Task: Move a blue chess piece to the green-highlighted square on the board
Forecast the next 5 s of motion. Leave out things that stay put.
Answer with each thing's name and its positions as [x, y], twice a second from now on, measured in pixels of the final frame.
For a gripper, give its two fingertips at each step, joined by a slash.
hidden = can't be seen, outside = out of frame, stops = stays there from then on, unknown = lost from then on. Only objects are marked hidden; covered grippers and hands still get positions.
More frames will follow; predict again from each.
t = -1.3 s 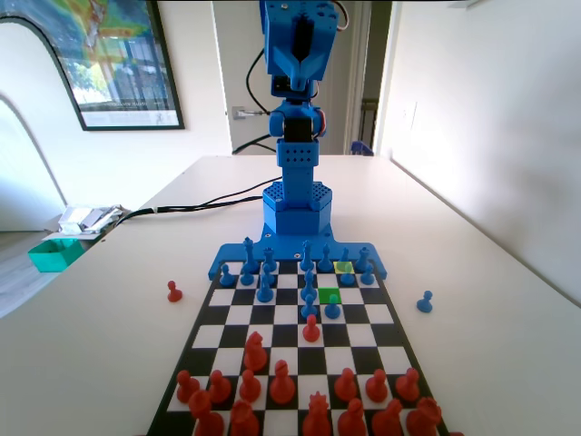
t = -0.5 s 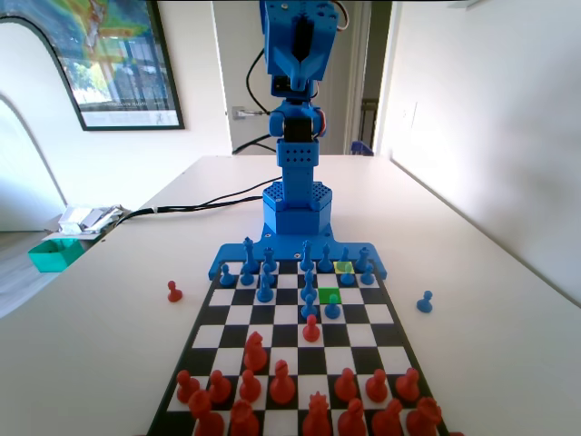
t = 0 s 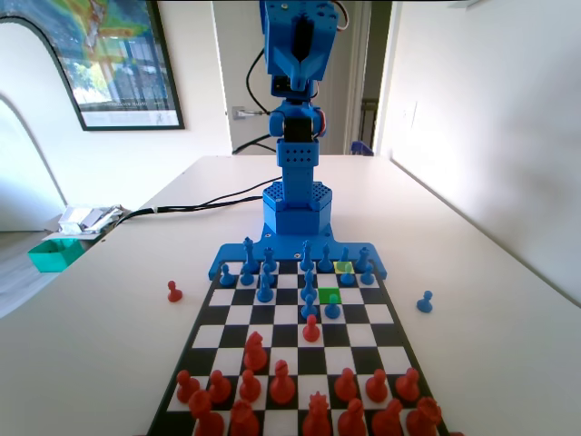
gripper: [292, 111]/[292, 111] [292, 107]/[292, 107] [316, 90]/[316, 90] [343, 165]/[343, 165] [356, 219]/[356, 219] [351, 240]/[353, 241] [343, 253]/[349, 254] [337, 259]/[345, 260] [340, 262]/[347, 262] [337, 264]/[344, 265] [338, 267]/[345, 268]

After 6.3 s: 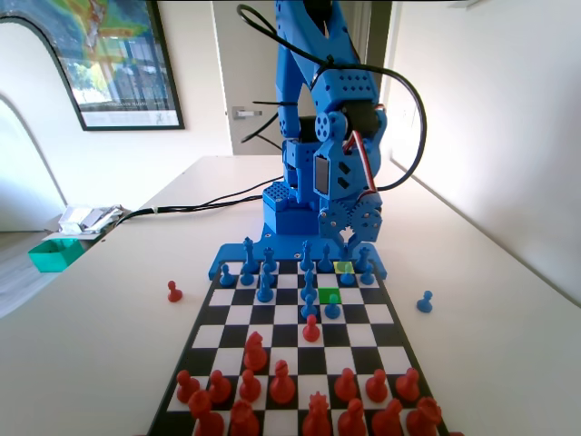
blue chess knight: [344, 260] [343, 253] [338, 254] [330, 270] [330, 286] stops
gripper: [338, 272]/[339, 273] [337, 267]/[339, 268] [331, 263]/[333, 264] [324, 286]/[325, 286] [322, 298]/[324, 299] [324, 302]/[325, 302] [323, 303]/[332, 305] [327, 292]/[338, 295] [335, 248]/[335, 249] [318, 133]/[318, 133] [304, 124]/[304, 124]

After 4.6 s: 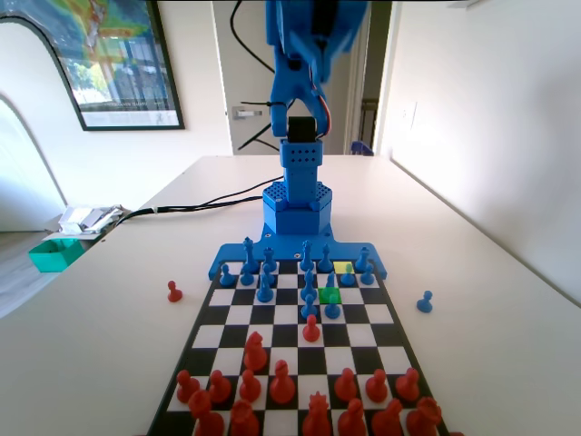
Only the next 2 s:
gripper: [315, 116]/[315, 116] [303, 128]/[303, 128] [295, 116]/[296, 116] stops

